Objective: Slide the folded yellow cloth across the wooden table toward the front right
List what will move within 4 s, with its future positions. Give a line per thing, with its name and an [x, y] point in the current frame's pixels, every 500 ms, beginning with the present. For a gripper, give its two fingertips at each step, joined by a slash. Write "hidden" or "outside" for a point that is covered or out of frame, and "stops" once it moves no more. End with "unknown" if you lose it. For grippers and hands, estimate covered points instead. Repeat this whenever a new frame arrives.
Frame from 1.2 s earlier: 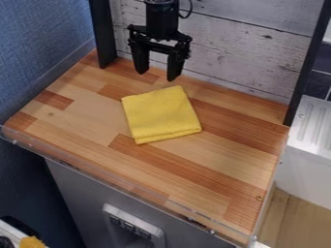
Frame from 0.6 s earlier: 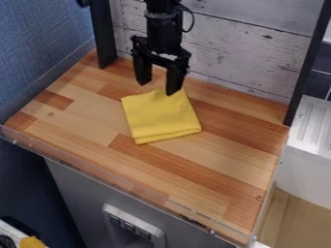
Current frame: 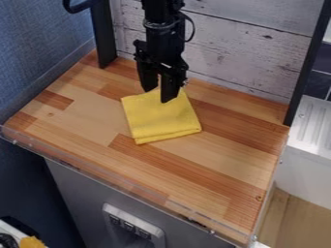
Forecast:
folded yellow cloth: [160, 115] [160, 115] [160, 115] [160, 115] [160, 115] [160, 115] [172, 121] [185, 127] [189, 135]
black robot gripper: [149, 90]/[167, 101] [161, 102]/[168, 106] [164, 110]/[169, 112] [163, 111]/[168, 113] [163, 115]/[168, 118] [163, 119]/[168, 122] [177, 126]/[182, 128] [191, 132]/[197, 134] [197, 141]/[202, 143]

